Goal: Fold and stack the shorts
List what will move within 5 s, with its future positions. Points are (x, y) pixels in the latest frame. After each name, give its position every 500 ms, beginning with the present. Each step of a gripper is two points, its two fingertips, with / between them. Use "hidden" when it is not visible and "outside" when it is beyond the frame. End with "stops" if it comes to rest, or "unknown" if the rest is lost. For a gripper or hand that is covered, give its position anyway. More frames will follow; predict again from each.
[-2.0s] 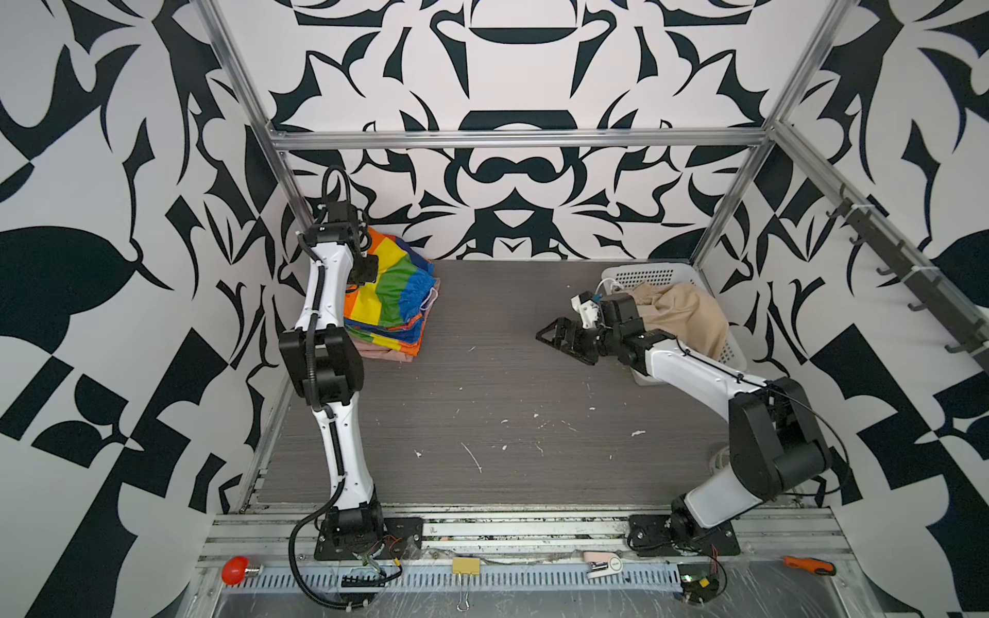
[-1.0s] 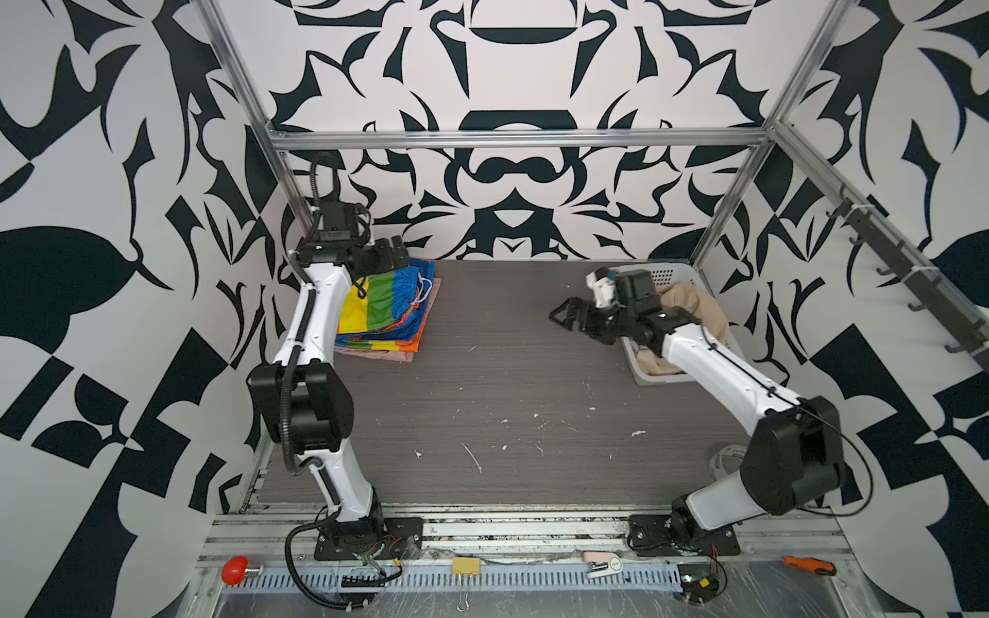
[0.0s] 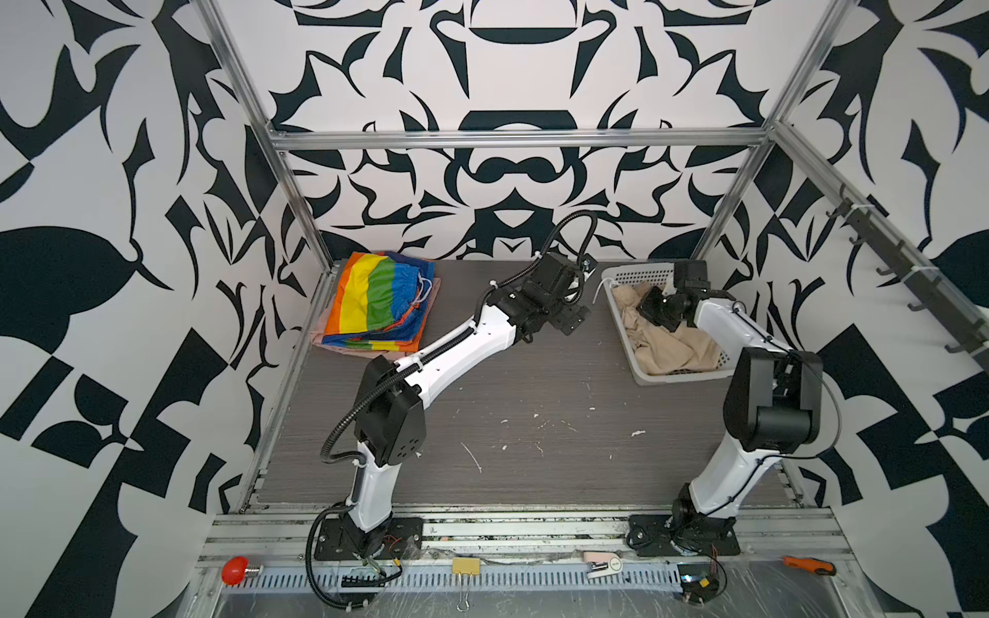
beige drawstring shorts: (672, 329) (596, 269) (466, 338) (463, 349) (465, 349) (499, 337) (531, 341) (546, 358) stops
robot's left gripper: (551, 281)/(581, 310) (469, 258)/(510, 268) (392, 304)/(430, 291) (411, 332)/(444, 317) (436, 351)/(469, 340) (464, 343)/(465, 342) (441, 330)/(445, 324) (441, 348)/(460, 324) (470, 361)/(505, 362) (467, 362)/(490, 368) (486, 362)/(486, 362)
robot's right gripper: (639, 310)/(640, 311) (553, 203)/(554, 203) (530, 340)/(544, 344) (524, 352)/(543, 356) (491, 380)/(509, 382) (523, 357)/(524, 357) (604, 290)/(605, 290) (586, 318)/(609, 324) (568, 391)/(591, 393) (566, 405)/(589, 409) (576, 398)/(577, 398)

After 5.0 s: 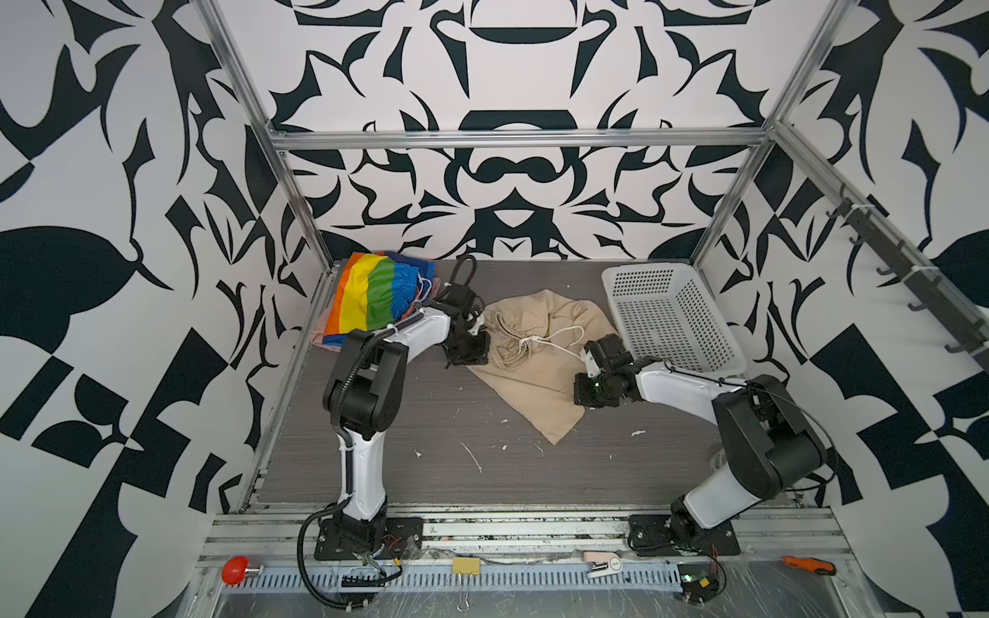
beige drawstring shorts: (546, 355) (541, 347) (546, 347) (552, 350) (553, 350) (552, 349) (523, 337) (506, 299) (514, 271) (525, 320) (528, 356)
robot's left gripper: (486, 362)/(486, 362) (459, 345)/(464, 342) (488, 343)/(516, 351) (483, 345)/(509, 360) (497, 351)/(518, 364) (507, 360)/(508, 361) (465, 306)/(466, 306) (419, 245)/(419, 245) (352, 196)/(352, 195) (416, 247)/(417, 246) (437, 300)/(437, 300)
robot's right gripper: (576, 398)/(577, 398) (598, 348)/(602, 349) (595, 374)/(615, 377) (593, 412)/(612, 416) (588, 412)/(607, 416) (581, 418)/(595, 419) (579, 393)/(580, 393) (636, 237)/(636, 237) (727, 164)/(728, 165) (631, 209)/(632, 209) (616, 231)/(617, 232)

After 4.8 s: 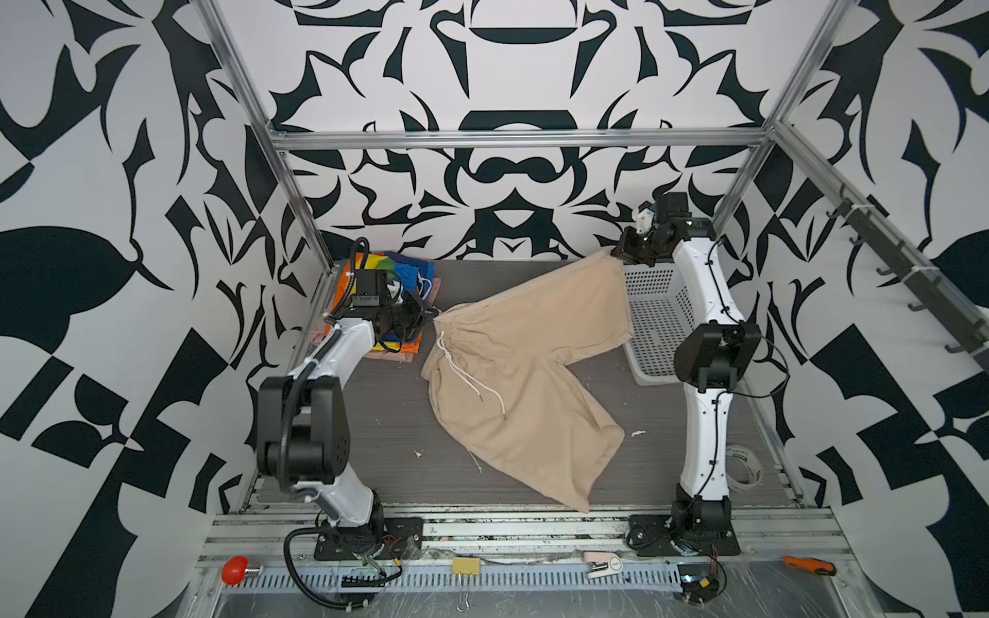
beige drawstring shorts: (529, 371) (527, 334) (521, 358) (513, 368) (532, 357) (533, 358) (533, 364) (532, 366) (532, 366) (526, 367) (512, 387)
robot's left gripper: (436, 313)/(437, 312) (432, 272)/(432, 271) (420, 300)/(420, 299) (414, 326)/(414, 325) (429, 349)/(430, 348) (420, 336)/(421, 335) (422, 361)/(422, 360) (411, 374)/(424, 358) (432, 327)/(459, 309) (446, 364)/(470, 343) (430, 394)/(455, 372)
robot's right gripper: (613, 251)/(613, 251) (621, 221)/(622, 221) (582, 331)/(582, 331) (575, 428)/(575, 428) (602, 370)/(603, 370) (620, 365)/(621, 365) (613, 428)/(614, 428) (615, 423)/(624, 425) (583, 364)/(612, 372) (562, 357)/(589, 365) (565, 362)/(592, 368)

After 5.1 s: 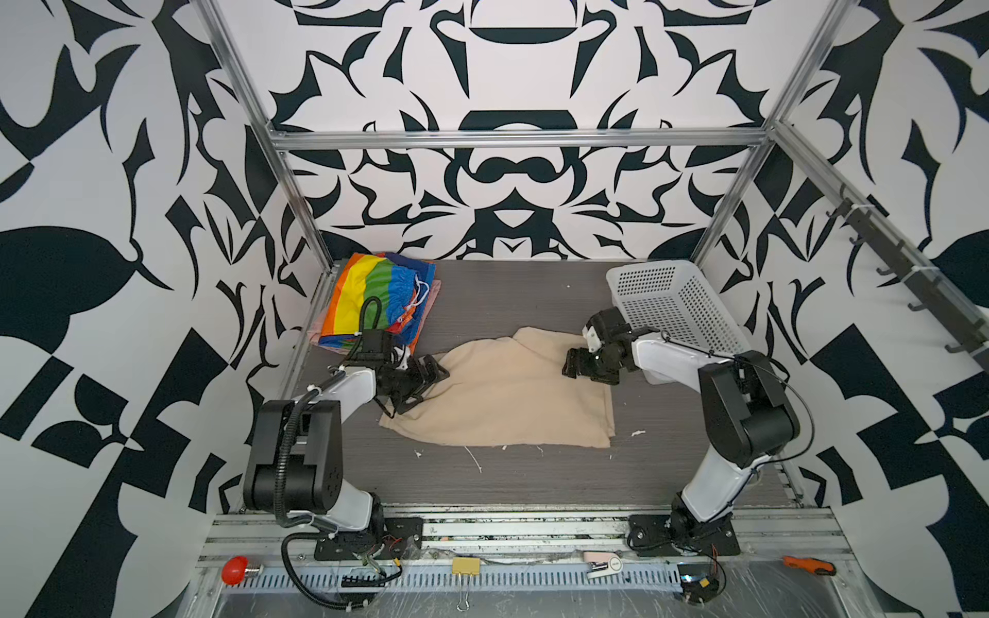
beige drawstring shorts: (508, 392) (499, 396) (500, 395) (504, 392) (504, 392) (503, 391) (499, 391) (498, 391) (494, 389) (494, 389) (475, 387)
robot's left gripper: (422, 398)/(447, 375) (444, 365)/(472, 345) (439, 391)/(467, 369) (459, 368)/(488, 351) (496, 393)/(525, 377) (499, 392)/(527, 376) (501, 392)/(529, 377) (504, 391)/(531, 377) (503, 393)/(530, 379) (504, 393)/(530, 380) (486, 382)/(514, 368)
robot's right gripper: (564, 372)/(592, 377) (554, 343)/(582, 350) (547, 342)/(574, 348) (566, 338)/(594, 345) (568, 361)/(596, 369) (555, 343)/(578, 355) (546, 316)/(565, 332) (536, 311)/(552, 327) (526, 282)/(539, 300) (517, 265)/(527, 284) (521, 272)/(538, 289)

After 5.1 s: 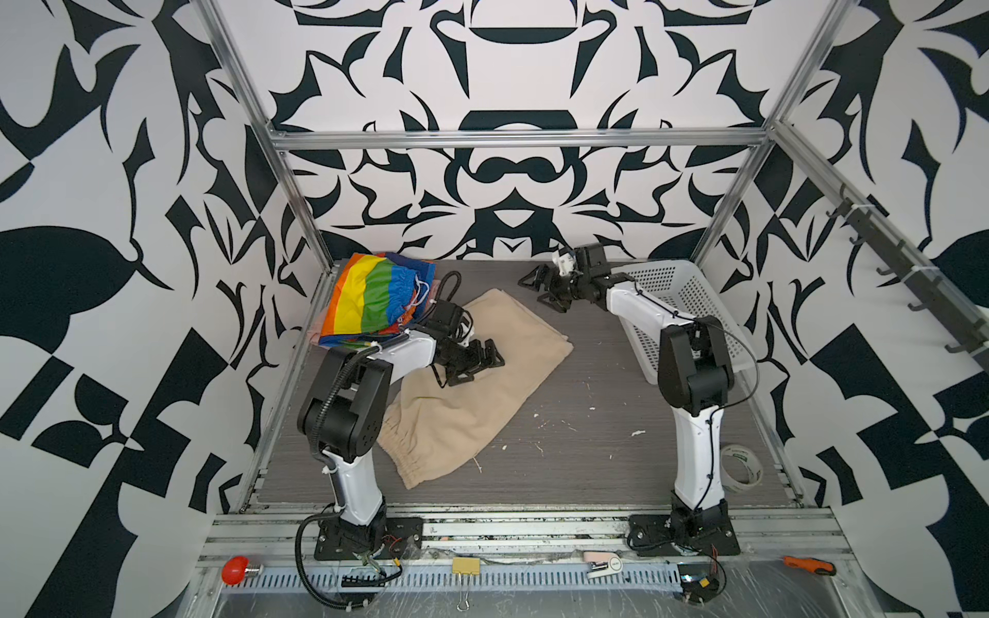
beige drawstring shorts: (470, 386) (470, 386) (498, 377) (525, 368) stops
robot's left gripper: (475, 378)/(504, 365) (458, 392)/(489, 378) (466, 393)/(497, 379) (477, 364)/(511, 360) (422, 380)/(453, 363) (444, 374)/(472, 356) (432, 379)/(463, 363) (402, 393)/(433, 373) (409, 382)/(437, 367) (428, 375)/(431, 374) (425, 363)/(428, 363)
robot's right gripper: (517, 284)/(536, 300) (508, 330)/(530, 341) (549, 348)/(574, 359) (580, 388)/(612, 397) (572, 364)/(605, 372) (567, 372)/(599, 381) stops

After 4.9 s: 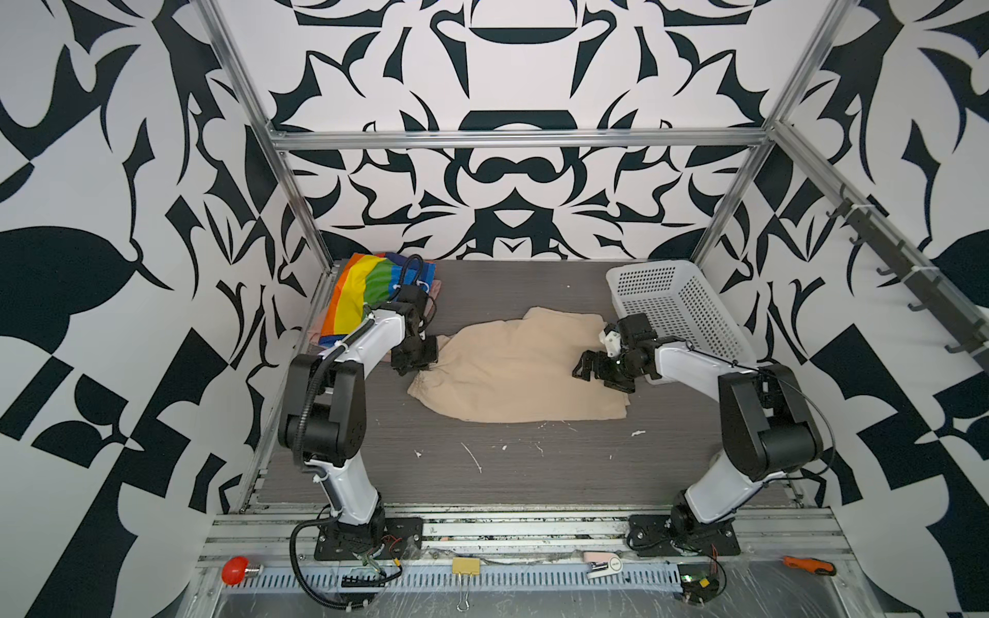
beige drawstring shorts: (527, 369) (525, 368) (525, 368) (522, 366) (515, 364) (507, 362) (507, 362) (504, 362) (500, 357) (511, 359) (522, 363)
robot's left gripper: (424, 369)/(427, 368) (432, 348)/(435, 348) (443, 340)/(446, 341) (442, 342)/(445, 343) (429, 331)/(433, 332) (434, 335)/(438, 336) (432, 337)/(435, 338) (422, 334)/(426, 334) (423, 314)/(426, 315) (470, 312)/(473, 313) (506, 331)/(509, 332)
robot's right gripper: (574, 374)/(605, 384) (571, 367)/(601, 379) (505, 323)/(527, 341) (486, 306)/(504, 329) (524, 309)/(548, 329) (473, 380)/(503, 389) (458, 405)/(489, 414) (513, 356)/(545, 366) (551, 372)/(587, 375) (546, 376)/(581, 379) (540, 375)/(574, 381)

